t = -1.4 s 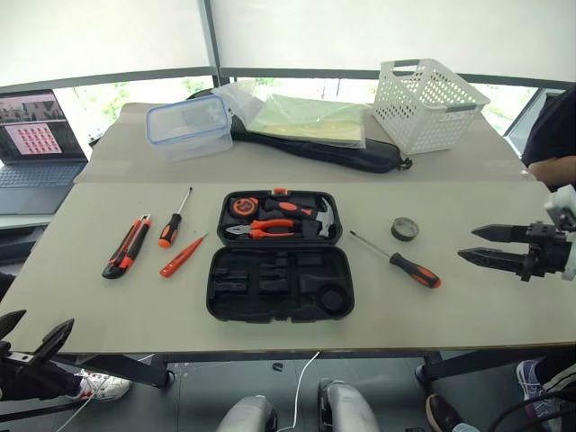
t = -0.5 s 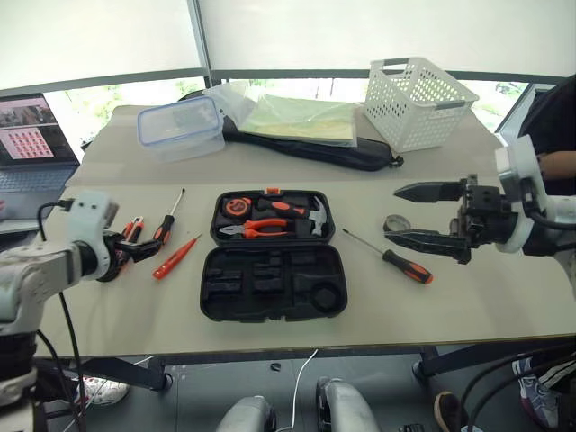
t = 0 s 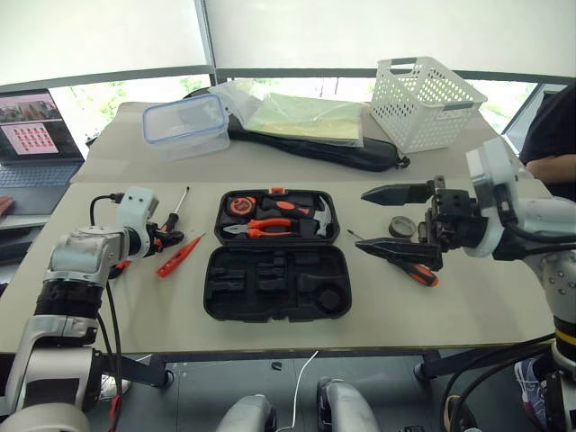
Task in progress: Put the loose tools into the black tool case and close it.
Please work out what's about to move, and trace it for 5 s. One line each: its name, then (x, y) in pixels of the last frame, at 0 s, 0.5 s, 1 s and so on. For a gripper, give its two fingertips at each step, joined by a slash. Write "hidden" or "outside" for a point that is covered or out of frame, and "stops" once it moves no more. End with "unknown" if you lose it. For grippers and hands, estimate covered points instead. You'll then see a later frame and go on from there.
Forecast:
small flathead screwdriver: (172, 220) (205, 231) (237, 242) (264, 250) (264, 253) (264, 253) (265, 255) (260, 255) (258, 256) (254, 257) (254, 257)
large black and orange screwdriver: (399, 260) (399, 259) (399, 259) (399, 258) (399, 258) (399, 258) (399, 258) (392, 257) (392, 257) (376, 241) (319, 251)
black tape roll: (402, 228) (402, 227) (402, 226) (402, 225) (402, 225) (402, 225) (402, 225) (396, 225) stops
left gripper: (162, 229)/(184, 236) (190, 234)/(205, 243) (219, 240)/(227, 250) (241, 244)/(245, 255) (251, 237)/(257, 254) (260, 246)/(264, 252) (257, 244)/(259, 249) (247, 227)/(243, 270) (257, 229)/(257, 278) (244, 229)/(246, 276) (234, 243)/(235, 290)
right gripper: (361, 197)/(355, 244) (371, 213)/(363, 258) (381, 230)/(371, 272) (388, 242)/(376, 283) (383, 240)/(371, 281) (383, 238)/(370, 277) (392, 238)/(375, 272) (448, 261)/(428, 286) (411, 257)/(397, 273) (394, 242)/(387, 257) (341, 246)/(343, 261)

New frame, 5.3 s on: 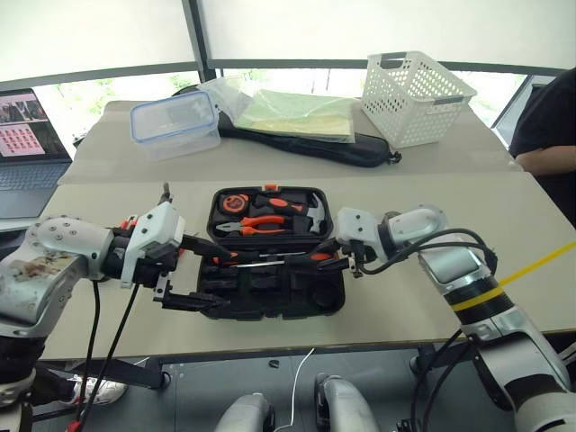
orange voltage tester pen: (174, 257) (171, 259) (170, 259) (168, 260) (173, 257) (177, 254) (167, 258) (178, 260) (208, 266) (239, 272) (245, 274)
orange and black utility knife: (117, 249) (115, 250) (114, 251) (112, 252) (117, 249) (130, 242) hidden hidden hidden hidden hidden
left gripper: (231, 255)/(230, 302) (232, 251)/(232, 298) (233, 248)/(232, 296) (209, 251)/(216, 293) (140, 263)/(165, 291) (112, 268)/(145, 286) (153, 258)/(171, 271) (171, 261)/(175, 269) (198, 262)/(200, 275) (225, 263)/(225, 281) (236, 265)/(236, 284)
right gripper: (310, 253)/(317, 267) (297, 246)/(298, 259) (287, 248)/(285, 258) (285, 241)/(284, 249) (299, 223)/(299, 247) (315, 236)/(314, 281) (317, 242)/(315, 287) (326, 247)/(322, 293) (328, 252)/(323, 297) (329, 256)/(323, 302) (331, 255)/(324, 300)

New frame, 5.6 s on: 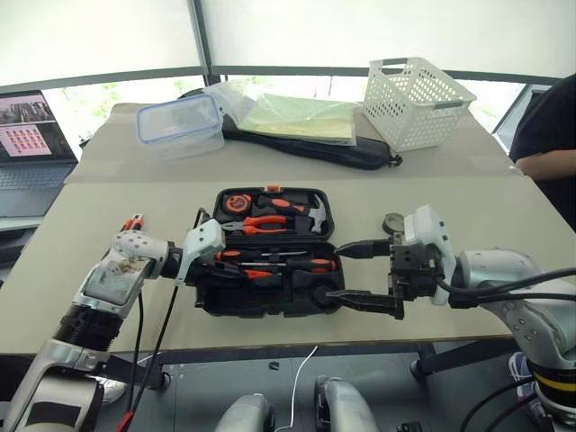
orange and black utility knife: (121, 246) (111, 251) (119, 247) (113, 251) (115, 250) (201, 271) (250, 292) (252, 297) stops
left gripper: (245, 272)/(248, 277) (222, 265)/(222, 271) (71, 289)/(104, 297) (75, 272)/(104, 277) (114, 249)/(130, 252) (197, 264)/(199, 280) (244, 282)/(241, 305) (248, 277)/(246, 310) (246, 274)/(242, 294) (242, 296)/(240, 302) (246, 283)/(244, 295)
right gripper: (334, 251)/(325, 294) (331, 252)/(323, 293) (312, 240)/(310, 281) (305, 239)/(304, 283) (307, 242)/(304, 288) (322, 254)/(318, 299) (335, 264)/(329, 309) (338, 266)/(331, 311) (337, 267)/(330, 312) (333, 265)/(326, 310) (356, 261)/(345, 301)

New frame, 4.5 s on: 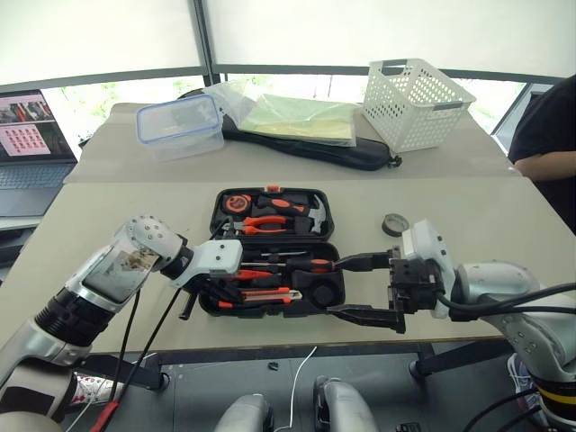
small flathead screwdriver: (258, 255) (258, 255) (253, 256) (251, 257) (251, 257) (252, 256) (253, 256) (253, 256) (257, 263) (261, 271) (261, 271)
large black and orange screwdriver: (289, 265) (289, 265) (285, 265) (284, 266) (284, 266) (285, 266) (285, 266) (285, 266) (289, 274) (293, 282) (293, 282)
orange voltage tester pen: (244, 274) (244, 274) (239, 276) (238, 276) (238, 276) (239, 276) (239, 275) (239, 275) (243, 284) (246, 293) (246, 293)
orange and black utility knife: (255, 298) (255, 298) (251, 299) (250, 299) (250, 299) (251, 298) (252, 298) (252, 298) (255, 308) (258, 319) (258, 319)
black tape roll: (395, 225) (395, 225) (391, 223) (388, 224) (354, 240) (326, 274) (321, 291) (320, 292) (326, 302) (331, 313) (331, 313)
black tool case: (272, 255) (272, 255) (267, 255) (265, 256) (265, 256) (267, 255) (268, 255) (268, 255) (272, 262) (275, 270) (275, 270)
left gripper: (242, 296)/(240, 302) (246, 283)/(244, 295) (255, 231)/(257, 266) (259, 212)/(263, 256) (258, 234)/(256, 279) (257, 252)/(252, 298) (253, 251)/(249, 297) (209, 258)/(209, 278) (192, 273)/(192, 279) (189, 275)/(192, 284) (193, 250)/(204, 259)
right gripper: (333, 265)/(326, 310) (356, 261)/(345, 301) (388, 230)/(370, 257) (390, 220)/(378, 235) (350, 242)/(345, 253) (322, 278)/(317, 290) (317, 278)/(316, 308) (341, 257)/(341, 276) (354, 266)/(354, 271) (363, 268)/(360, 277) (366, 237)/(357, 248)

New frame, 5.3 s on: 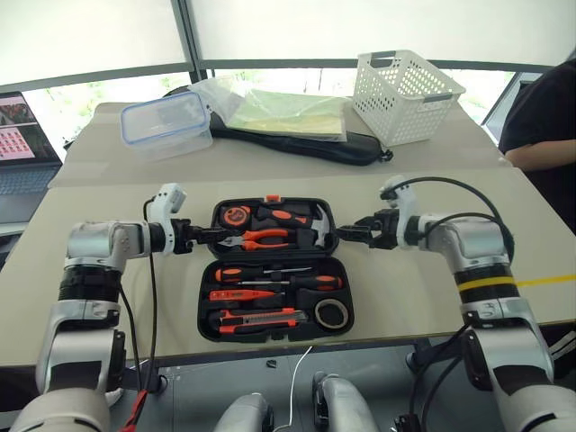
small flathead screwdriver: (261, 271) (261, 271) (262, 258) hidden hidden hidden hidden hidden hidden hidden hidden
large black and orange screwdriver: (293, 282) (293, 282) (293, 267) hidden hidden hidden hidden hidden hidden hidden hidden
orange voltage tester pen: (246, 293) (246, 293) (248, 278) hidden hidden hidden hidden hidden hidden hidden hidden
orange and black utility knife: (258, 319) (258, 319) (260, 301) (261, 276) hidden hidden hidden hidden hidden hidden hidden
black tape roll: (331, 313) (331, 312) (330, 294) (328, 272) hidden hidden hidden hidden hidden hidden hidden
black tool case: (275, 270) (275, 269) (276, 249) (278, 238) (283, 256) (289, 260) (294, 262) (299, 265) stops
left gripper: (229, 230)/(240, 233) (218, 225)/(219, 230) (212, 211)/(213, 216) (201, 212)/(207, 219) (175, 221)/(184, 231) (193, 224)/(199, 233) (241, 241)/(244, 249) (290, 258)/(290, 264) (303, 262)/(302, 268) stops
right gripper: (340, 228)/(332, 232) (333, 222)/(330, 227) (338, 209)/(336, 213) (353, 216)/(348, 223) (364, 282)/(362, 288) (363, 302)/(363, 305) (357, 287)/(357, 290) (351, 272)/(351, 276) (345, 283)/(345, 287) (352, 296)/(352, 300) (337, 293)/(337, 297)

